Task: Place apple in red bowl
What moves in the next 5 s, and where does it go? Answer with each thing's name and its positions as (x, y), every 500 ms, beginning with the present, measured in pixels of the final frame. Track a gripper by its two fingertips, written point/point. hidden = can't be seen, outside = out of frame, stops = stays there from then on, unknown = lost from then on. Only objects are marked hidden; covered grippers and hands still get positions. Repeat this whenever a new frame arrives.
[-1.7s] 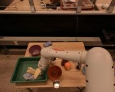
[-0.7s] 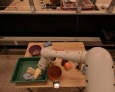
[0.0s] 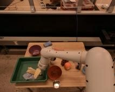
red bowl: (55, 73) (55, 73) (55, 73) (55, 73) (55, 73) (55, 73) (55, 73) (55, 73) (56, 71) (57, 70) (57, 70)
robot's right gripper: (43, 70)/(36, 78) (43, 70)/(36, 78) (43, 68)/(36, 76) (44, 59)/(35, 68) (56, 56)/(45, 64) (65, 59)/(52, 65) (65, 59)/(53, 65) (69, 64)/(58, 68) (71, 65)/(60, 68) (73, 60)/(62, 63) (74, 60)/(63, 62)

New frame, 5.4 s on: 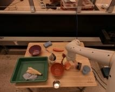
red-orange apple: (68, 66) (68, 66) (68, 66) (67, 66) (67, 65) (67, 65) (67, 65) (66, 65) (67, 65) (66, 65) (63, 64)
red bowl: (57, 70) (56, 70) (56, 71) stops
robot's right gripper: (74, 62)/(64, 64) (74, 65)/(63, 67) (73, 67)/(62, 68) (70, 68)/(63, 69) (70, 67)/(62, 68) (73, 64)/(64, 65) (72, 64)/(63, 65) (70, 62)/(62, 65) (68, 63)/(64, 64) (68, 62)/(67, 62) (67, 57)/(67, 58)

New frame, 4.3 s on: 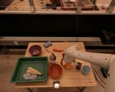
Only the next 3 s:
red-orange apple: (67, 65) (64, 64) (61, 63) (58, 62) (59, 66) (55, 69) (54, 71)
robot's right gripper: (67, 64)/(66, 64) (68, 58)/(68, 58) (62, 59)/(61, 59) (57, 61)/(55, 61) (60, 64)/(53, 66) (57, 65)/(49, 69) (59, 65)/(48, 69)

